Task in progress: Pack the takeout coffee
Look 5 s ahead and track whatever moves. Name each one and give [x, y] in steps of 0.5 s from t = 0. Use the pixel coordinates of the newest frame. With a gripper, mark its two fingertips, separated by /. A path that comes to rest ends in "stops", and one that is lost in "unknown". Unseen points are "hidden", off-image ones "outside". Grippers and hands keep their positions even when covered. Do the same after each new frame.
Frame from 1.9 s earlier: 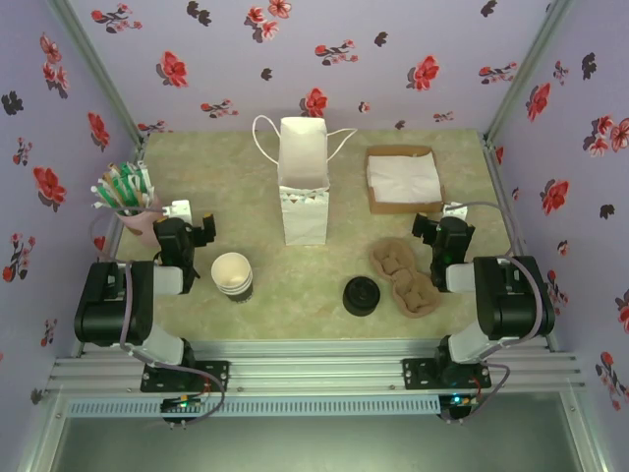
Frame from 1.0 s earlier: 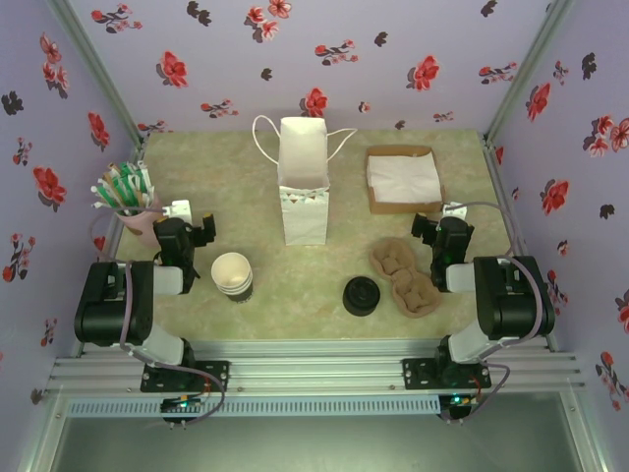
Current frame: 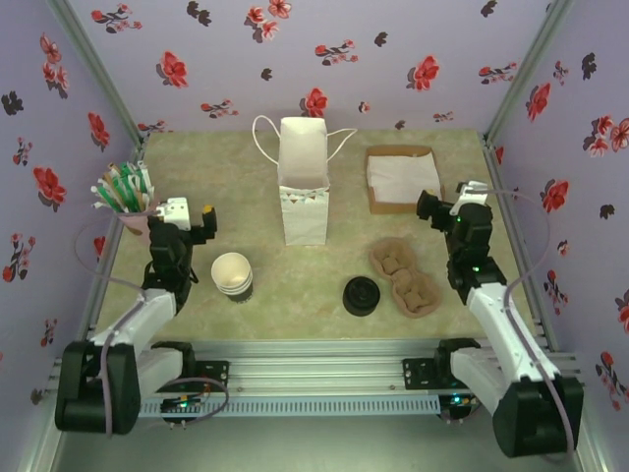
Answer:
paper coffee cup: [232, 274] [232, 274] [232, 274] [232, 274] [232, 274] [232, 274] [232, 274] [231, 273] [230, 270] [229, 268] [227, 258]
robot's left gripper: [167, 208]/[205, 206] [164, 218]/[196, 203] [170, 268]/[197, 247] [175, 288]/[189, 274] [196, 295]/[203, 286] [205, 296]/[211, 287] [208, 294]/[213, 285] stops
robot's right gripper: [431, 192]/[467, 201] [430, 217]/[462, 233] [370, 233]/[395, 238] [272, 244]/[296, 234] [241, 251]/[255, 243] [240, 257]/[251, 251] [241, 261]/[249, 257] [243, 258]/[245, 257] [244, 257]/[245, 257] [244, 254]/[245, 253] [242, 244]/[243, 244]

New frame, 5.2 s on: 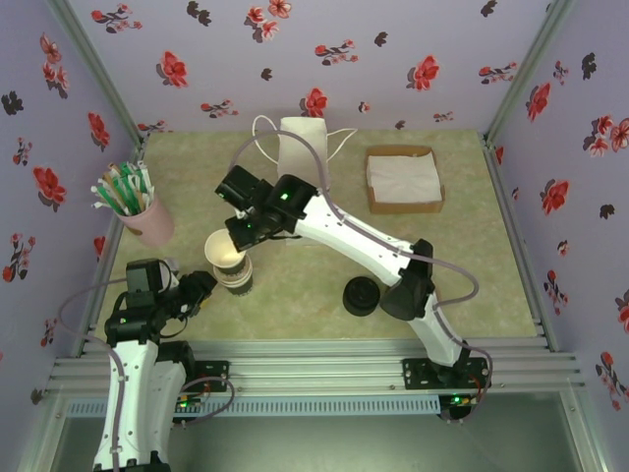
paper coffee cup: [226, 253] [255, 250] [299, 278] stops
robot's left gripper: [209, 291]/[215, 281] [204, 287]/[215, 271] [198, 277]/[218, 255] [223, 270]/[251, 257] [251, 258]/[284, 254] stops
robot's right gripper: [243, 237]/[243, 236] [273, 235]/[274, 235] [317, 266]/[318, 266] [317, 266]/[318, 266] [314, 269]/[348, 261] [351, 284]/[386, 273] [352, 291]/[383, 282] [351, 294]/[381, 287] [349, 293]/[377, 285] stops

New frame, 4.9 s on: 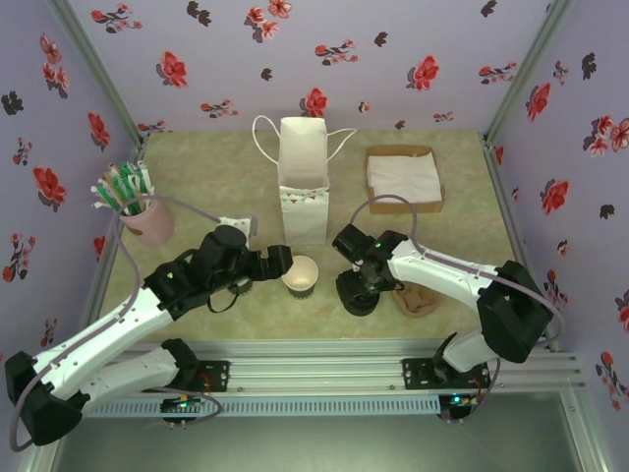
black plastic lid: [362, 293] [361, 290] [359, 280] [334, 271] [308, 267] [301, 269] stops
robot's left gripper: [256, 255]/[288, 253] [253, 254]/[286, 252] [244, 252]/[277, 248] [218, 249]/[249, 239] [211, 255]/[240, 244] [208, 257]/[237, 246] stops
robot's right gripper: [349, 294]/[376, 286] [349, 290]/[374, 283] [349, 283]/[374, 276] [322, 268]/[345, 258] [294, 267]/[316, 255] [290, 270]/[312, 257] [290, 274]/[311, 260] stops

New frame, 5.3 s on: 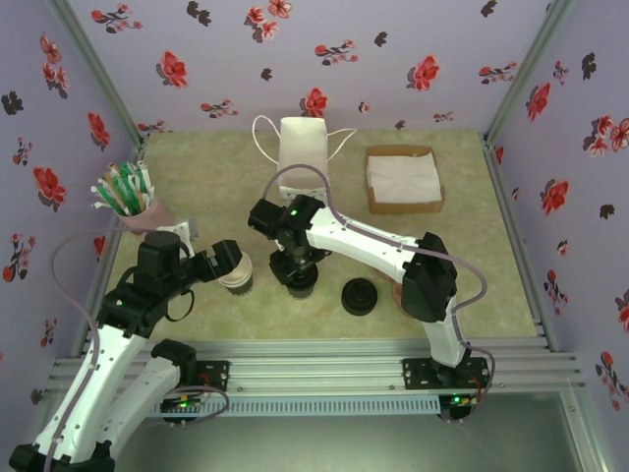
robot's left gripper: [207, 258]/[236, 247] [206, 258]/[236, 247] [210, 258]/[239, 249] [239, 255]/[260, 251] [274, 258]/[282, 257] [278, 258]/[285, 258] [281, 262]/[288, 261] [283, 262]/[289, 262] [267, 256]/[291, 255] [237, 239]/[268, 242] [245, 241]/[277, 242]
robot's right gripper: [288, 277]/[308, 264] [286, 278]/[310, 262] [282, 278]/[310, 259] [306, 269]/[326, 259] [312, 263]/[313, 262] [308, 268]/[309, 268] [308, 268]/[309, 268] [308, 269]/[309, 268] [307, 262]/[322, 257] [347, 257]/[385, 247] [370, 256]/[409, 253]

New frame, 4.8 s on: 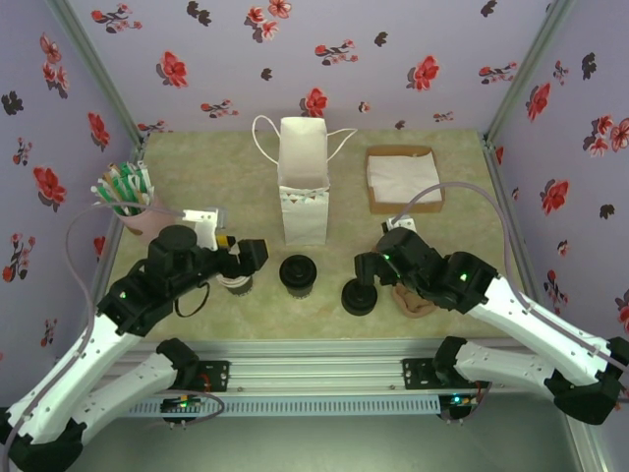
robot's left gripper: [236, 239]/[266, 241] [266, 250]/[298, 255] [276, 248]/[308, 255] stops
robot's right gripper: [364, 260]/[403, 255] [384, 262]/[420, 262] [398, 270]/[426, 272] [379, 260]/[406, 262] [368, 259]/[395, 260] [392, 269]/[416, 268] [395, 271]/[417, 270] stops

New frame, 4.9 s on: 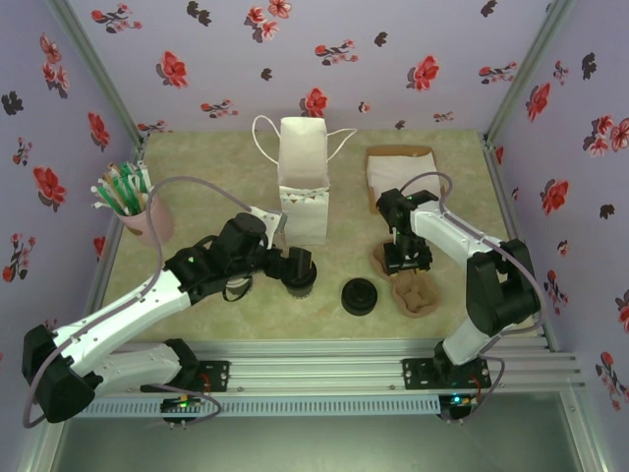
brown pulp cup carrier: [405, 277] [405, 277] [405, 277] [406, 275] [407, 272] [411, 264] [412, 252] [398, 225] [387, 196] [386, 180] [382, 170]
white paper bag: [304, 182] [304, 182] [304, 182] [304, 182] [304, 182] [304, 182] [304, 182] [304, 182] [304, 182] [317, 182] [320, 184]
robot's left gripper: [276, 247]/[308, 256] [276, 247]/[308, 256] [276, 247]/[309, 255] [277, 247]/[309, 256] [277, 247]/[309, 256] [277, 247]/[309, 256] [253, 210]/[289, 214] [205, 163]/[226, 154] [252, 191]/[262, 186] [293, 207]/[302, 204] [248, 187]/[256, 182]
robot's right gripper: [397, 274]/[415, 272] [396, 274]/[414, 272] [396, 275]/[411, 273] [400, 273]/[410, 273] [401, 268]/[411, 268] [404, 263]/[414, 263] [405, 246]/[416, 248] [392, 222]/[402, 224] [382, 193]/[392, 194] [380, 179]/[391, 180] [374, 167]/[384, 168]

